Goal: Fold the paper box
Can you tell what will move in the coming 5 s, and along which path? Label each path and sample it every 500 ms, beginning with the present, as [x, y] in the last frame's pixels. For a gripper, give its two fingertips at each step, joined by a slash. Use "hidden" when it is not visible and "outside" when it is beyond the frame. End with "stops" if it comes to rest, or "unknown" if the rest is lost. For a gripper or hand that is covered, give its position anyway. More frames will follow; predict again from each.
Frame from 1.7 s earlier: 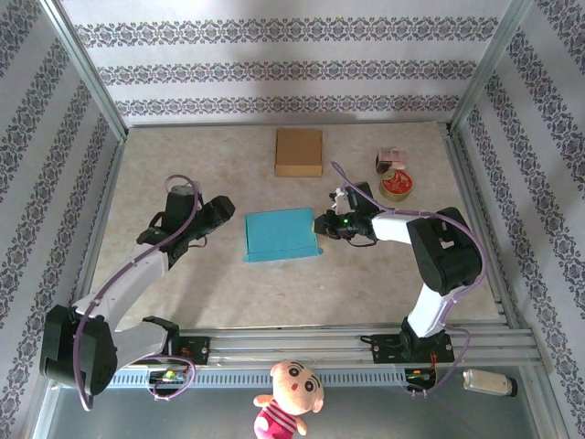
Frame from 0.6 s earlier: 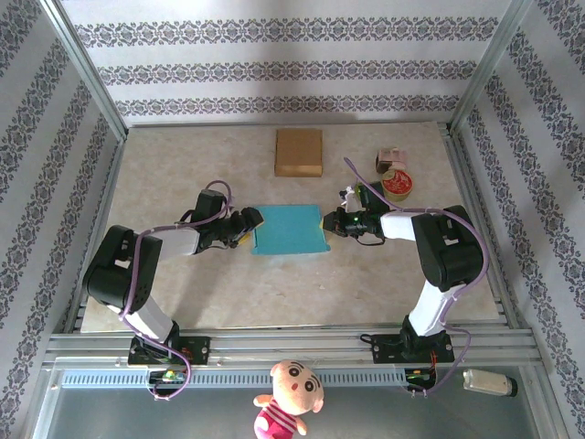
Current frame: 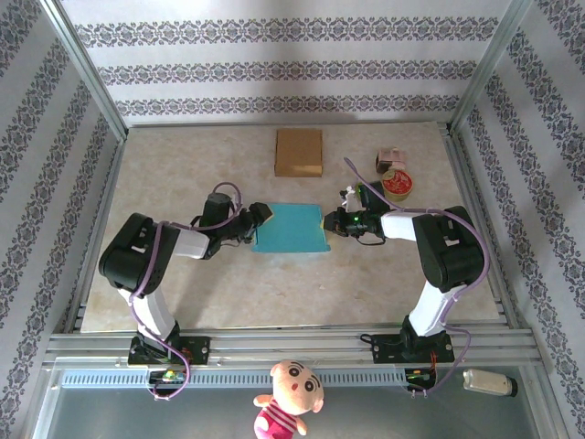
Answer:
turquoise paper box: [290, 228] [288, 223] [286, 218] [286, 213] [287, 211] [288, 209] [284, 210] [281, 220] [289, 230] stops
robot's left gripper: [264, 228]/[273, 215] [276, 220]/[279, 215] [273, 214]/[278, 209] [268, 206]/[273, 201] [265, 204]/[270, 199] [265, 202]/[270, 196] [246, 192]/[259, 180] [185, 173]/[215, 172] [184, 189]/[215, 189] [187, 193]/[219, 193] [197, 196]/[231, 200]
robot's right gripper: [323, 226]/[324, 226] [324, 225]/[330, 228] [322, 201]/[343, 201] [276, 251]/[291, 218] [280, 233]/[285, 209] [283, 216]/[286, 207] [289, 218]/[293, 209] [287, 226]/[287, 216] [289, 237]/[289, 228] [286, 240]/[286, 217] [283, 227]/[287, 200]

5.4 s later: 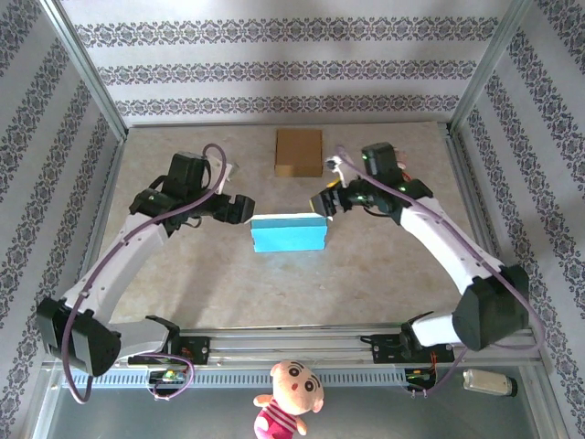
robot's left gripper: [225, 197]/[251, 207] [231, 210]/[250, 219] [232, 216]/[250, 223] [237, 216]/[249, 219] [240, 216]/[248, 219] [245, 214]/[248, 215] [247, 214]/[248, 215] [249, 214]/[249, 214] [250, 223]/[250, 223] [246, 228]/[249, 228] [233, 219]/[241, 218]
robot's right gripper: [310, 201]/[326, 189] [326, 215]/[335, 214] [324, 219]/[329, 219] [325, 219]/[326, 218] [326, 218]/[326, 218] [325, 218]/[326, 218] [324, 219]/[325, 219] [324, 219]/[325, 219] [324, 219]/[325, 219] [320, 224]/[321, 224] [318, 226]/[320, 226]

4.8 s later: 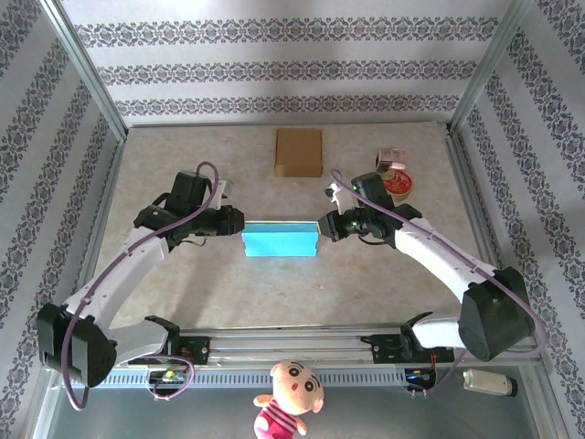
turquoise paper box: [281, 239] [280, 240] [279, 241] [279, 242] [278, 242] [278, 242] [278, 243] [278, 244] [278, 244] [278, 245] [279, 253]
robot's left gripper: [240, 223]/[245, 222] [237, 221]/[247, 220] [238, 226]/[247, 224] [237, 224]/[246, 222] [237, 225]/[244, 222] [237, 232]/[242, 229] [236, 232]/[241, 229] [236, 233]/[241, 231] [236, 235]/[241, 232] [232, 237]/[244, 230] [240, 248]/[246, 245]
robot's right gripper: [318, 226]/[319, 226] [318, 225]/[319, 225] [316, 226]/[317, 226] [315, 227]/[317, 227] [315, 228]/[317, 227] [314, 227]/[316, 226] [311, 232]/[324, 228] [312, 219]/[322, 221] [315, 228]/[322, 229] [309, 221]/[322, 222] [308, 240]/[319, 240]

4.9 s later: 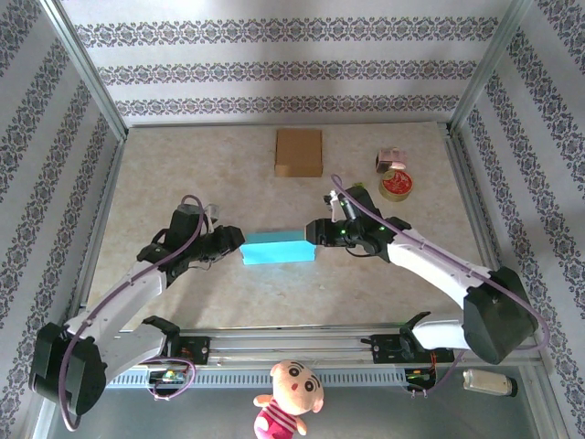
turquoise paper box: [278, 247] [282, 276] [283, 286] [278, 274] [248, 209] [235, 189] [230, 188] stops
robot's left gripper: [239, 243]/[245, 239] [235, 268]/[248, 261] [245, 286]/[263, 278] [243, 269]/[254, 264] [216, 212]/[225, 207] [202, 183]/[211, 177] [194, 174]/[212, 163] [167, 166]/[194, 155] [161, 238]/[194, 229] [154, 233]/[190, 230] [156, 230]/[188, 225]
robot's right gripper: [306, 234]/[317, 235] [317, 266]/[334, 266] [307, 281]/[325, 282] [297, 268]/[311, 271] [266, 201]/[278, 205] [250, 177]/[264, 182] [240, 171]/[266, 174] [298, 152]/[329, 149] [382, 196]/[416, 200] [377, 201]/[408, 201] [377, 198]/[408, 198]

